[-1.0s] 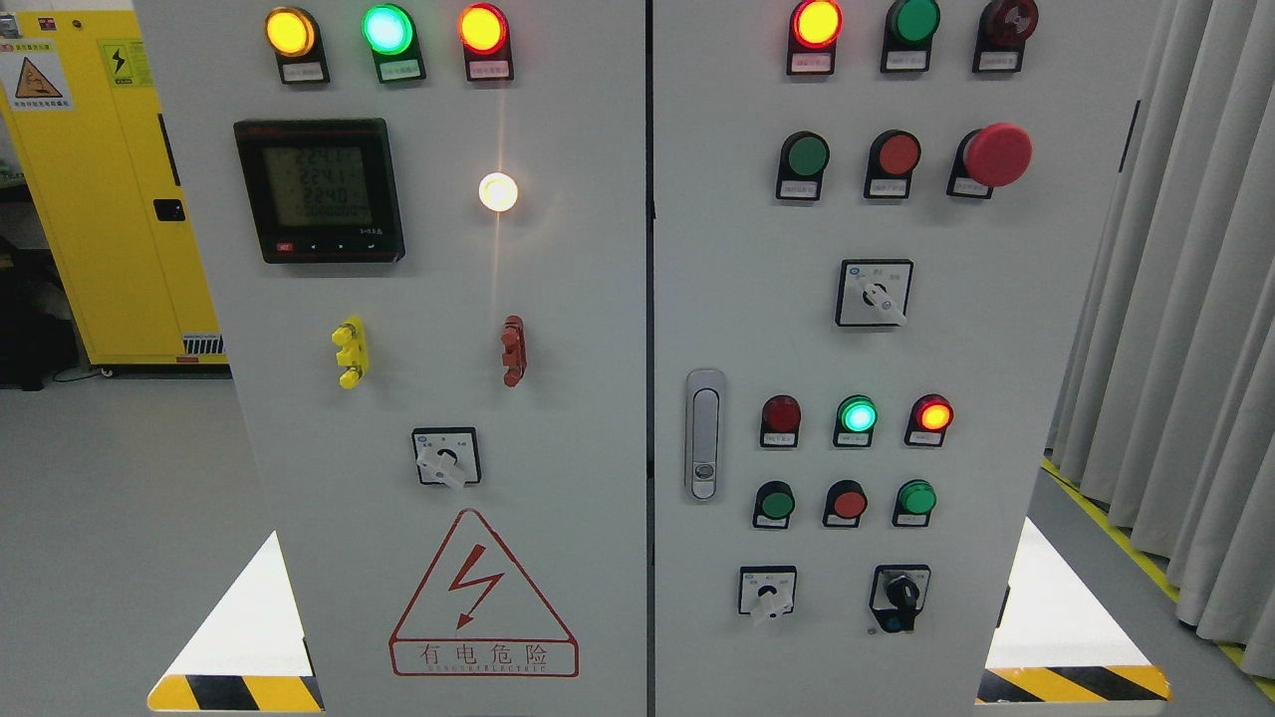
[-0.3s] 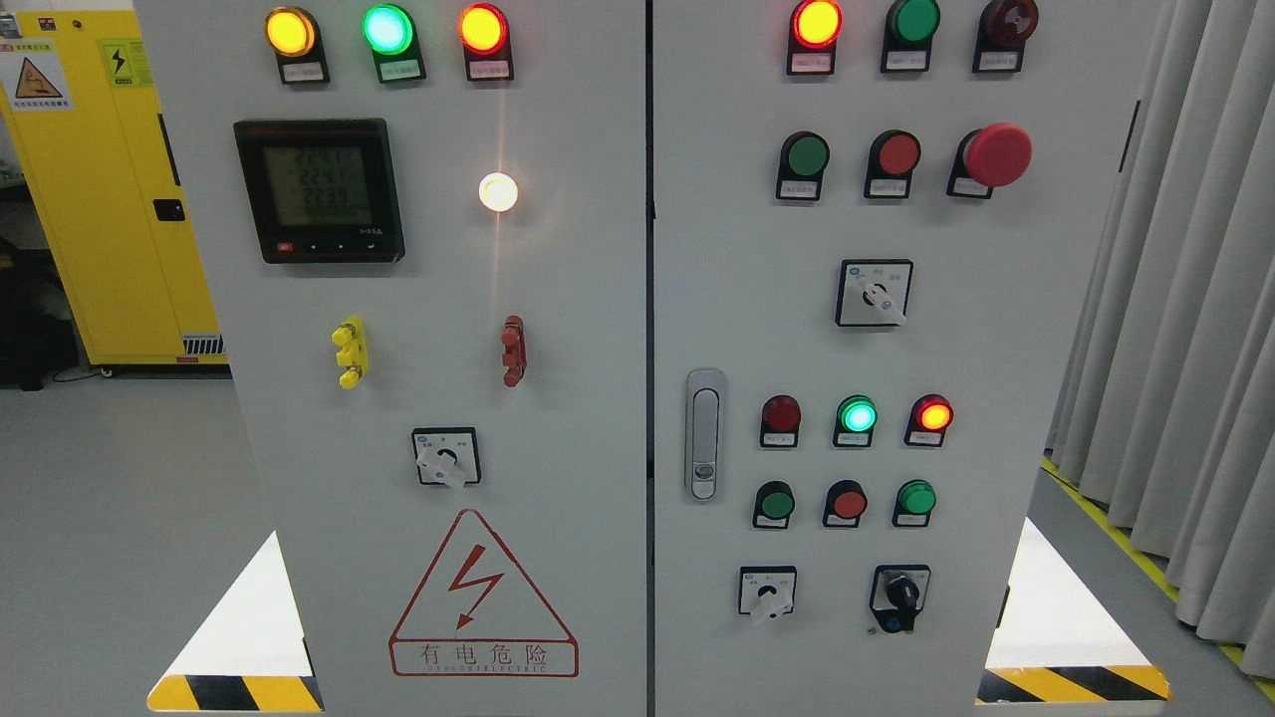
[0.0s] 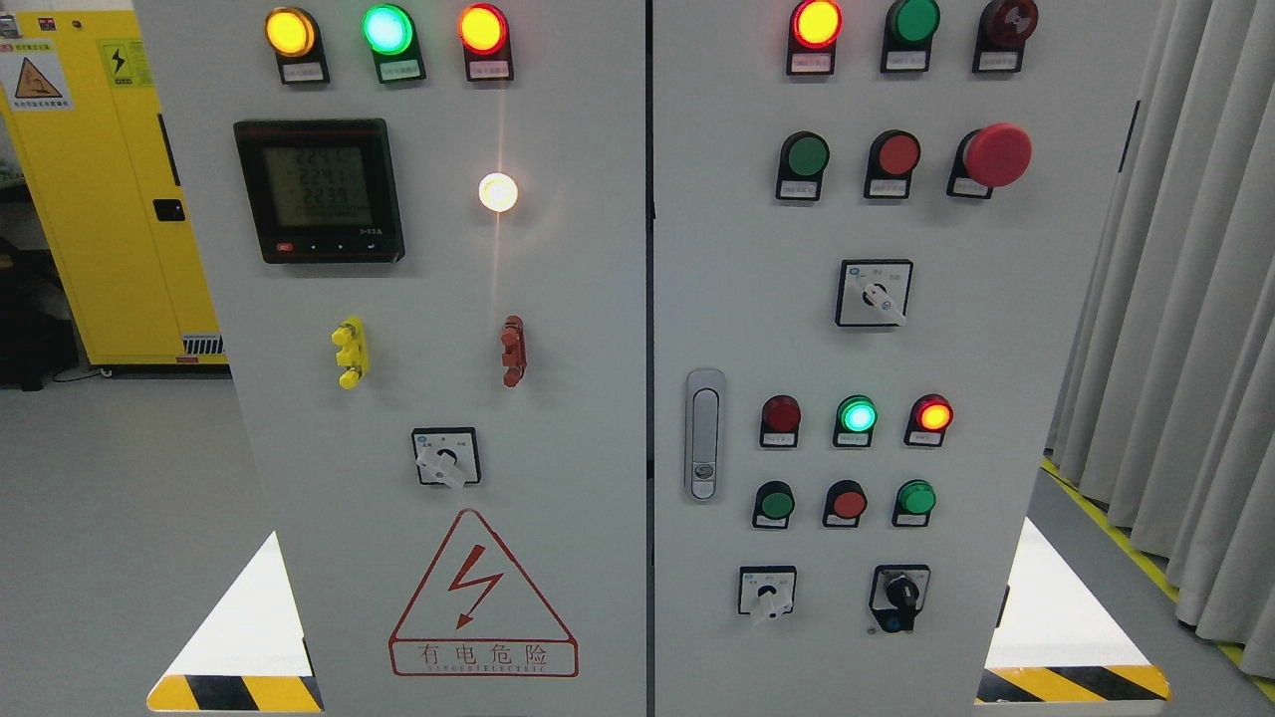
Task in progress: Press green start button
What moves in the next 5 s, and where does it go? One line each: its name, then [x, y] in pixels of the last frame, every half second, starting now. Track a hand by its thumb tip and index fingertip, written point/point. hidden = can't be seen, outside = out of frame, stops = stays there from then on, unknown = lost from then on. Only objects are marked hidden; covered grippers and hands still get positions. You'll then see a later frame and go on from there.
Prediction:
grey robot hand: outside outside outside outside outside outside [797, 707]/[797, 607] [792, 680]/[792, 553] [777, 662]/[775, 529] [768, 648]/[766, 518] [771, 638]/[771, 511]

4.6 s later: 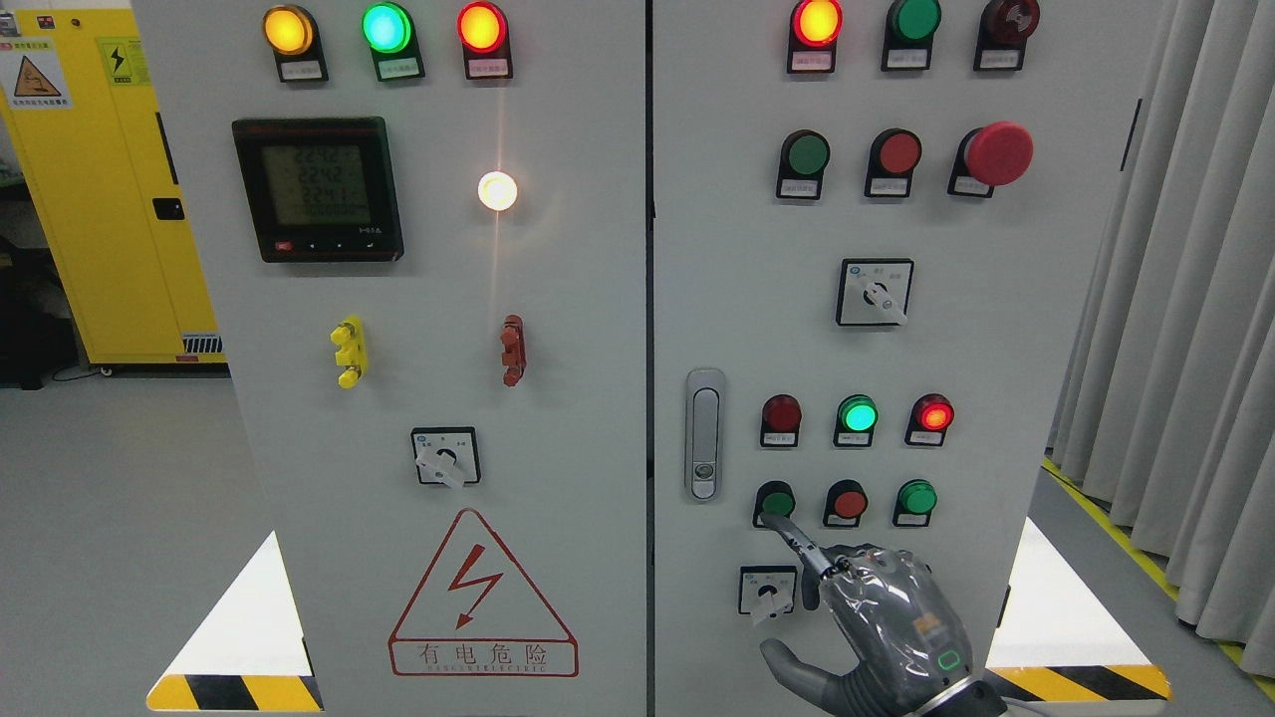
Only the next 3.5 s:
grey robot hand: [767, 645]/[765, 516] [772, 636]/[772, 510] [777, 627]/[780, 504] [778, 623]/[784, 502] [778, 623]/[786, 502] [771, 635]/[783, 512] [749, 673]/[763, 534] [785, 703]/[795, 560]

